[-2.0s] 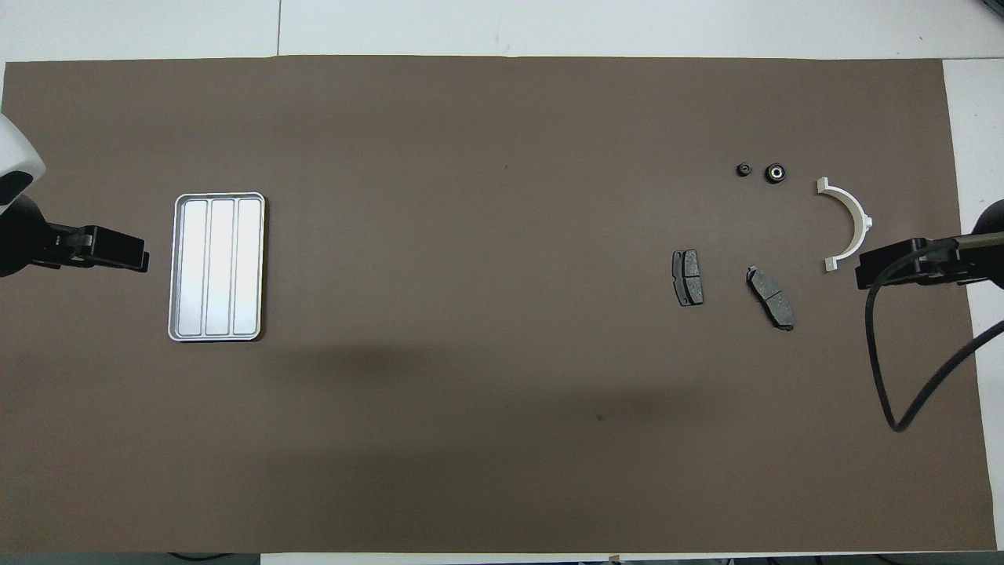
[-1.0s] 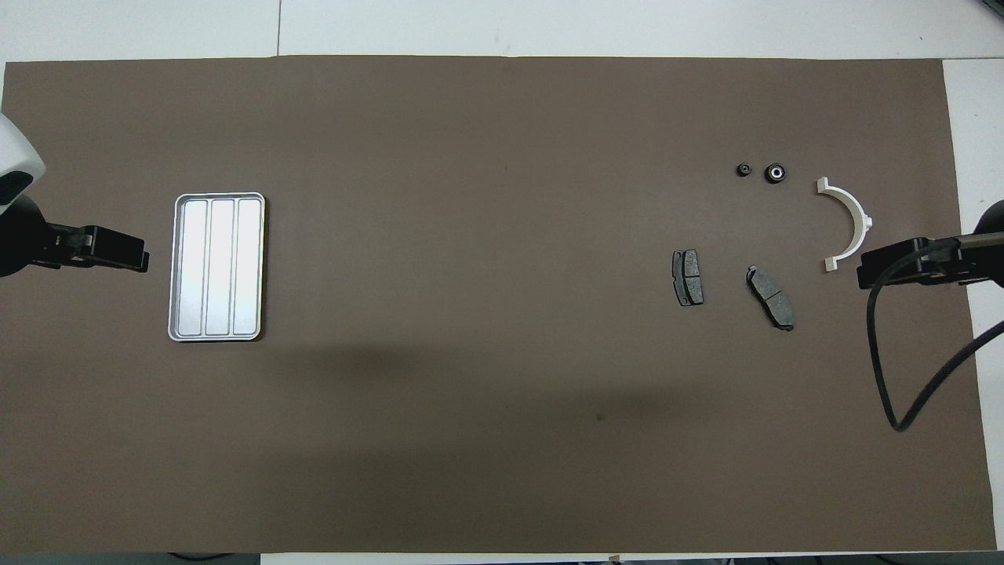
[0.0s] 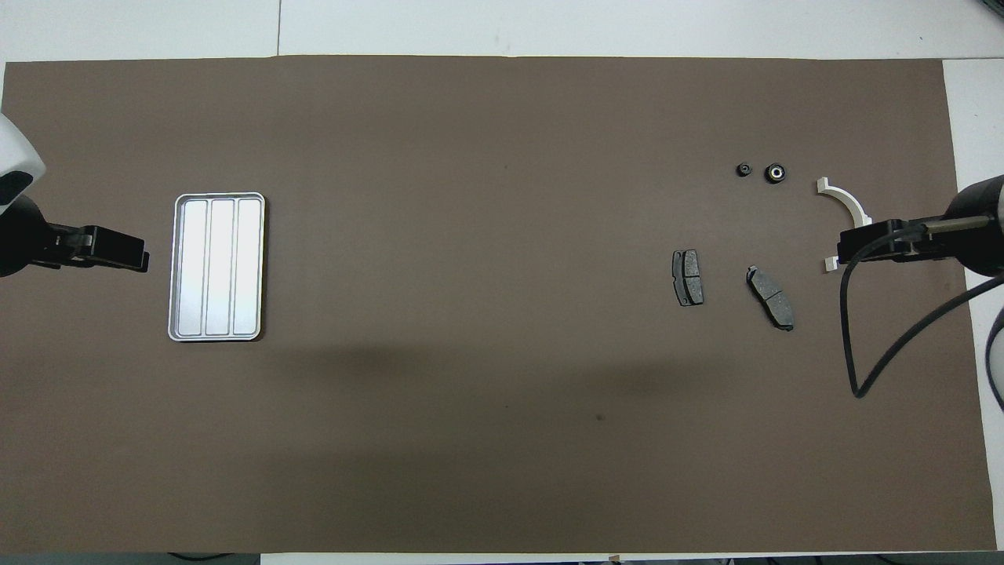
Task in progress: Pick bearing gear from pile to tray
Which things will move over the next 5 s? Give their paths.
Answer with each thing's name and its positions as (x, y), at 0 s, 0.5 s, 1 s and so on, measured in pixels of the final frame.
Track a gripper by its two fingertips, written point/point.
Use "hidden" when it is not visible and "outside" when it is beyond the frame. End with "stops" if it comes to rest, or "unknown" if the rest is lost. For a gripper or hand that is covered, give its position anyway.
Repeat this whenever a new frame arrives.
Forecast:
robot's right gripper: (932, 249)/(844, 252) (857, 225)/(784, 224) (807, 206)/(745, 200) (787, 192)/(730, 185) (773, 187)/(723, 166) (769, 193)/(726, 161) (768, 197)/(731, 167) (760, 189)/(738, 171) (755, 184)/(745, 176) stops

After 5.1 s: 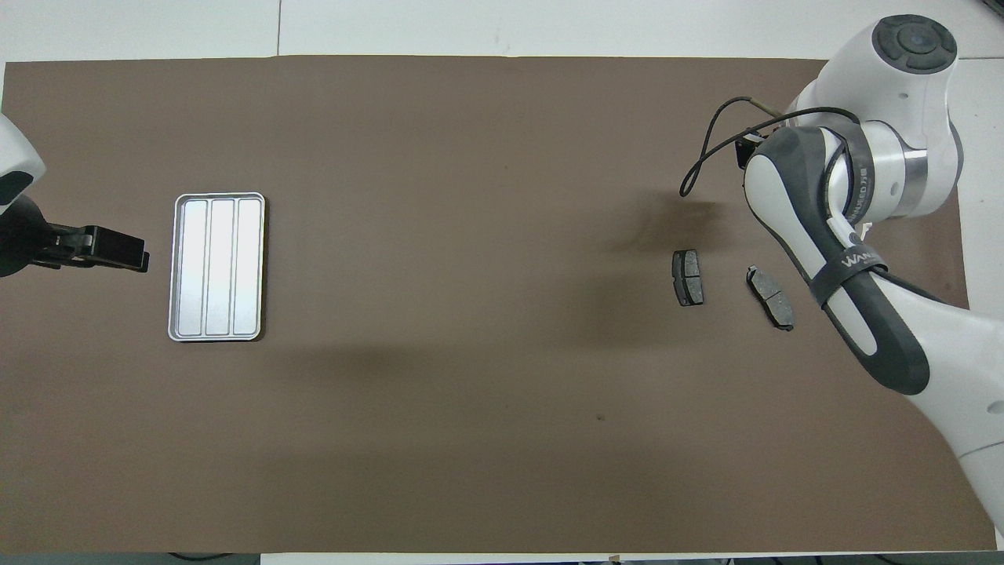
robot's left gripper: (137, 260)/(54, 258) (137, 260)/(54, 258) (137, 260)/(54, 258) (137, 260)/(54, 258) (138, 260)/(55, 258) (138, 255)/(55, 253) (164, 252)/(85, 251) (165, 254)/(87, 253) (169, 254)/(92, 254) (172, 254)/(95, 254) (260, 248)/(187, 254)
robot's right gripper: (761, 192)/(749, 184) (742, 218)/(726, 209) (596, 292)/(579, 282) (501, 350)/(486, 341) (501, 357)/(488, 349) (501, 363)/(489, 356) (497, 358)/(486, 351) (494, 355)/(482, 348) (499, 351)/(484, 342) (513, 355)/(473, 330) (568, 286)/(513, 258)

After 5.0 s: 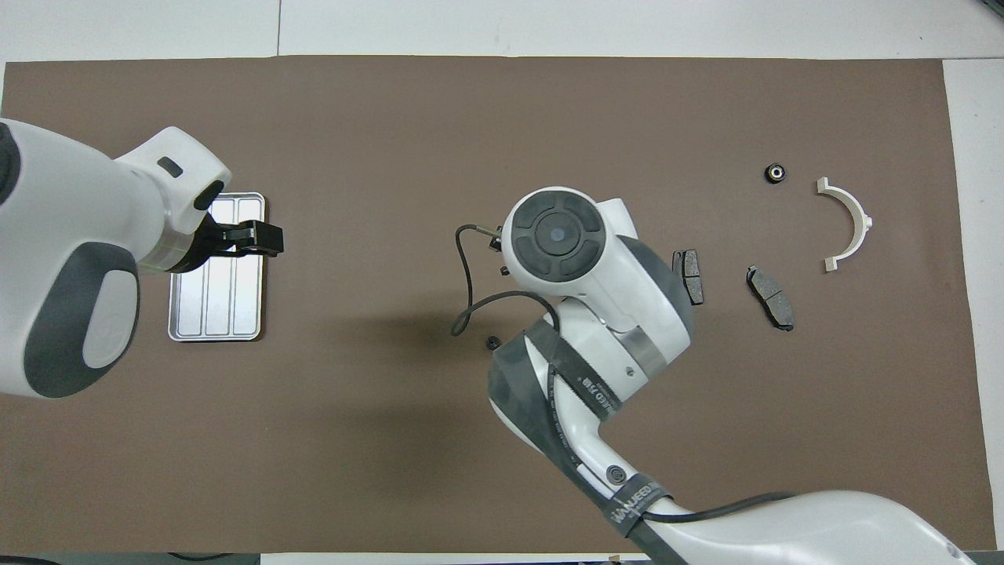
robot's left gripper: (267, 246)/(194, 253) (374, 246)/(308, 255) (456, 267)/(400, 275) (507, 302)/(451, 311) (511, 325)/(456, 332) (515, 330)/(460, 338) (517, 337)/(463, 344) (506, 337)/(474, 341) (493, 333)/(479, 335) (387, 274)/(372, 276) (209, 263)/(194, 263)
robot's right gripper: (575, 281)/(518, 254) (715, 207)/(649, 201) (811, 190)/(746, 188) (819, 188)/(760, 185) (800, 182)/(750, 177) (798, 181)/(749, 173) (794, 183)/(751, 175) (797, 182)/(760, 174) (786, 177)/(765, 172) (785, 178)/(766, 174) (796, 179)/(774, 175)

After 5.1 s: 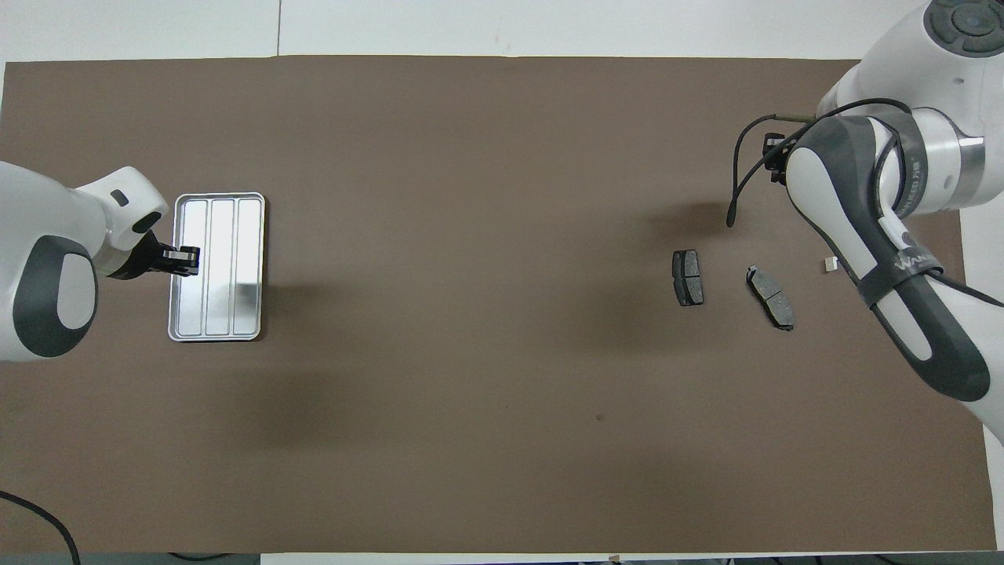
robot's left gripper: (190, 266)/(174, 265) (202, 278)/(188, 277) (216, 286)/(202, 285) (220, 291)/(206, 290) (221, 291)/(207, 290) (228, 284)/(195, 282) (232, 278)/(181, 273) (274, 271)/(219, 271) (389, 275)/(333, 280) (483, 313)/(428, 321) (518, 314)/(465, 323)
robot's right gripper: (799, 180)/(777, 176) (781, 202)/(754, 198) (627, 259)/(602, 246) (520, 308)/(501, 293) (511, 329)/(494, 315) (513, 338)/(497, 325) (515, 338)/(496, 323) (547, 295)/(507, 255) (645, 219)/(587, 191) (782, 174)/(712, 175) (808, 170)/(735, 175)

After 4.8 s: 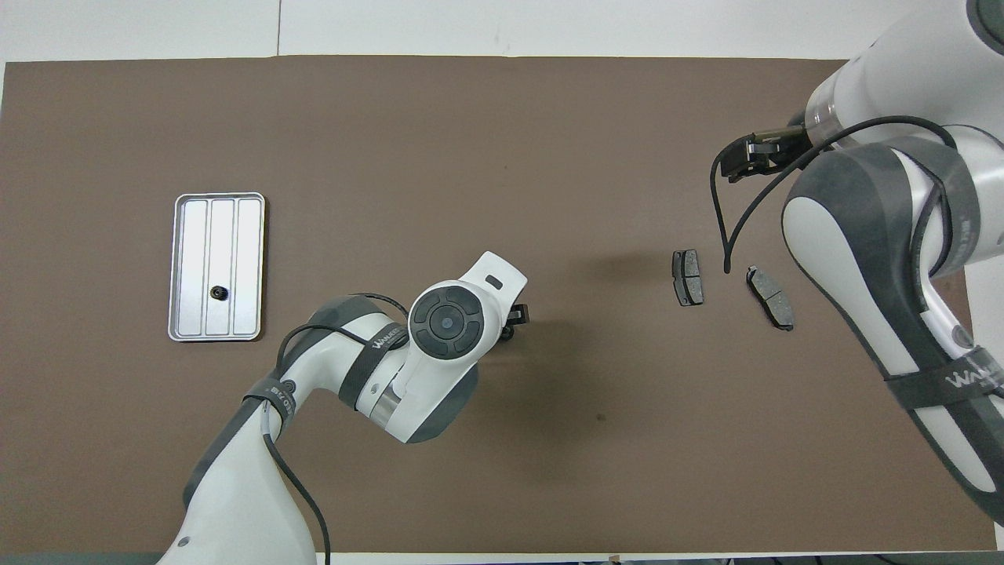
robot's left gripper: (506, 314)/(452, 322) (524, 322)/(471, 331) (532, 336)/(479, 345) (524, 336)/(474, 344) (524, 330)/(474, 337) (517, 329)/(478, 335) (517, 329)/(479, 334) (514, 327)/(485, 331) (494, 308)/(475, 311) (405, 257)/(385, 259) (294, 224)/(272, 226)
robot's right gripper: (805, 170)/(733, 175) (807, 170)/(733, 176) (807, 173)/(732, 177) (834, 186)/(757, 190) (888, 212)/(804, 226) (917, 239)/(828, 255) (905, 261)/(818, 274) (902, 262)/(817, 275) (901, 254)/(815, 267) stops

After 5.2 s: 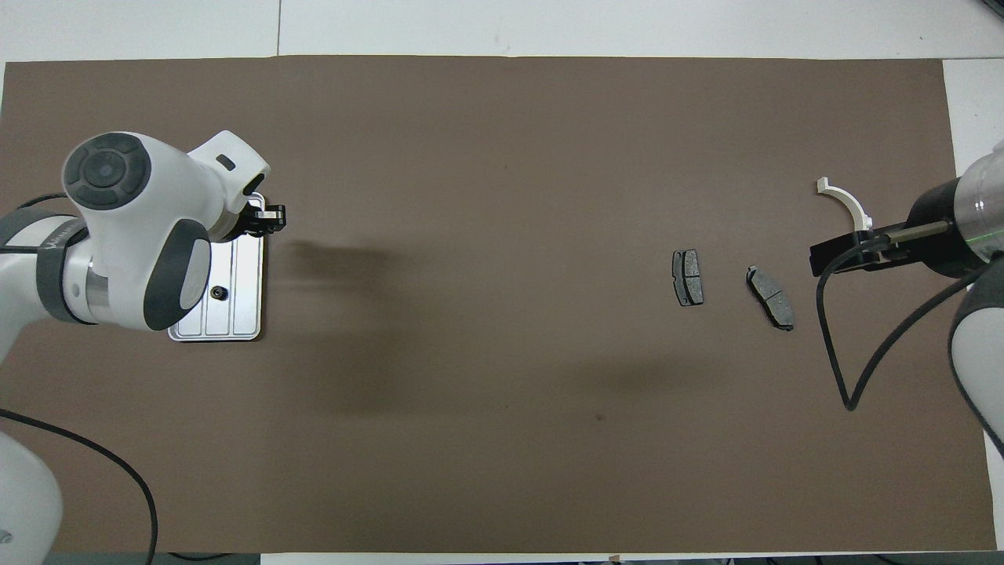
robot's left gripper: (266, 224)/(244, 225) (203, 239)/(182, 239) (215, 250)/(195, 250) (224, 251)/(204, 250) (235, 249)/(204, 248) (231, 231)/(172, 231) (227, 214)/(160, 225) (84, 271)/outside (77, 266)/outside (72, 267)/outside (84, 267)/outside

